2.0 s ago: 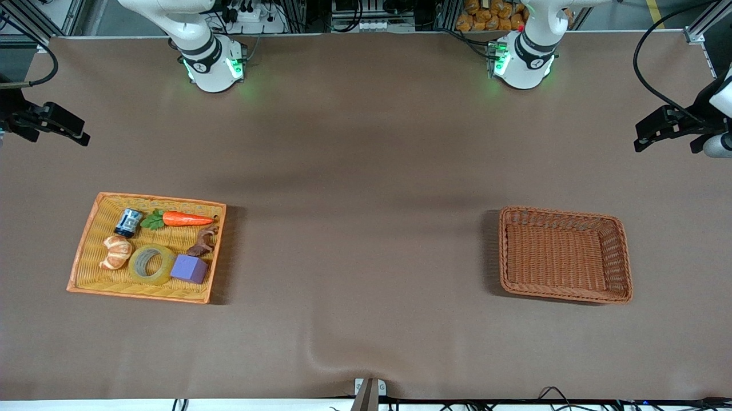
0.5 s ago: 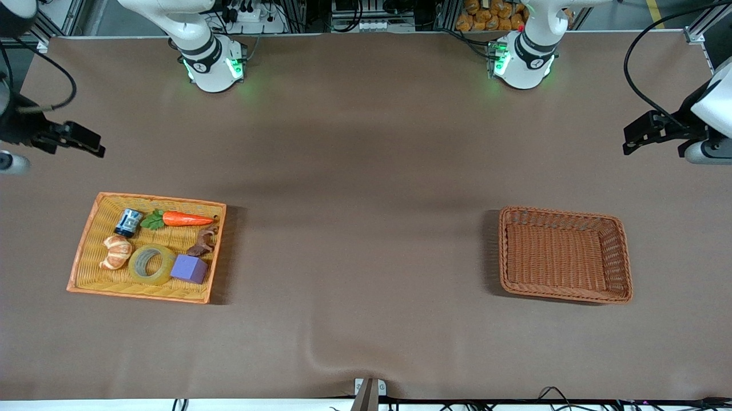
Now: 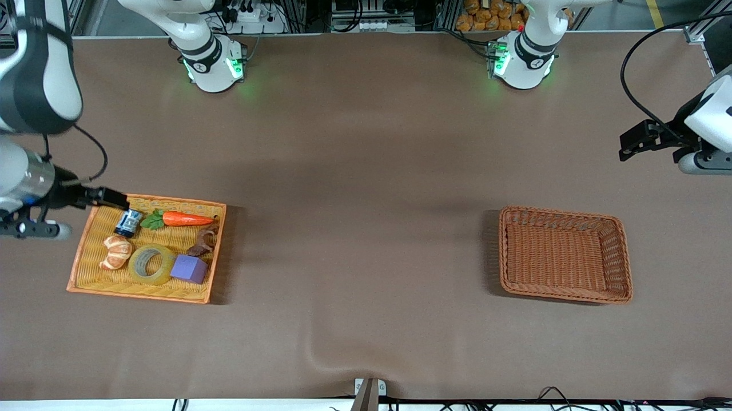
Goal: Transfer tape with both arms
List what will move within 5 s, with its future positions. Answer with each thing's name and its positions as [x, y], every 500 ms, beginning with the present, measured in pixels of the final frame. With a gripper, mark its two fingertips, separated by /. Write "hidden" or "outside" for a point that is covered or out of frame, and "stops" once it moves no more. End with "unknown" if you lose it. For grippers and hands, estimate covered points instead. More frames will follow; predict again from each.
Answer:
yellow tape roll: [151, 264] [151, 264] [151, 264] [151, 264] [154, 261] [145, 257] [159, 251] [249, 235] [337, 220] [356, 229] [357, 234]
robot's left gripper: [622, 158]/[672, 159] [605, 187]/[649, 184] [602, 205]/[643, 200] [596, 208]/[637, 203] [573, 210]/[613, 204] [557, 212]/[597, 205] [510, 217]/[548, 206] [479, 222]/[515, 210] [455, 233]/[490, 223] [434, 233]/[467, 223] [425, 231]/[458, 219]
robot's right gripper: [86, 206]/[125, 208] [105, 245]/[138, 247] [122, 255]/[153, 258] [128, 255]/[155, 256] [139, 257]/[147, 258] [122, 261]/[130, 261] [128, 257]/[136, 255] [226, 237]/[235, 235] [319, 222]/[326, 220] [338, 233]/[345, 231] [330, 239]/[356, 234]

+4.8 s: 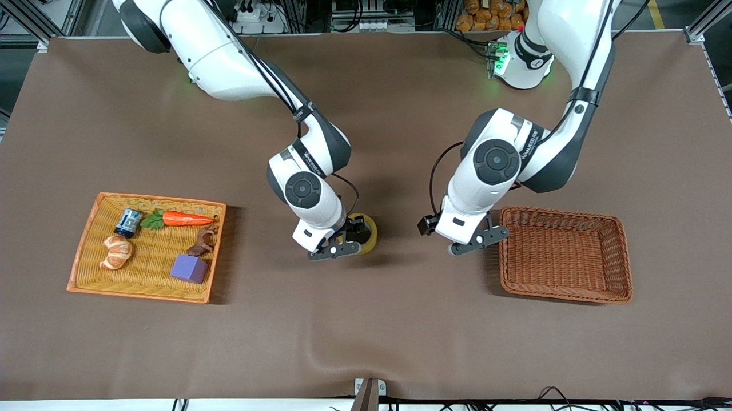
yellow tape roll: [357, 234] [357, 234] [357, 234] [356, 236] [356, 238] [424, 244] [520, 252] [548, 255] stops
robot's left gripper: [429, 232]/[461, 220] [404, 232]/[435, 220] [358, 229]/[386, 219] [355, 229]/[379, 221] [365, 230]/[372, 227] [452, 249]/[460, 247] [571, 253]/[579, 253] [557, 264]/[578, 265] [596, 210]/[644, 215] [631, 154]/[684, 158] [632, 154]/[686, 157]
robot's right gripper: [335, 236]/[354, 233] [293, 241]/[326, 236] [158, 256]/[194, 251] [97, 219]/[139, 214] [51, 165]/[96, 165] [47, 152]/[91, 156] [37, 144]/[84, 144] [35, 140]/[83, 140] [36, 137]/[83, 137] [39, 130]/[85, 132] [40, 128]/[85, 130]

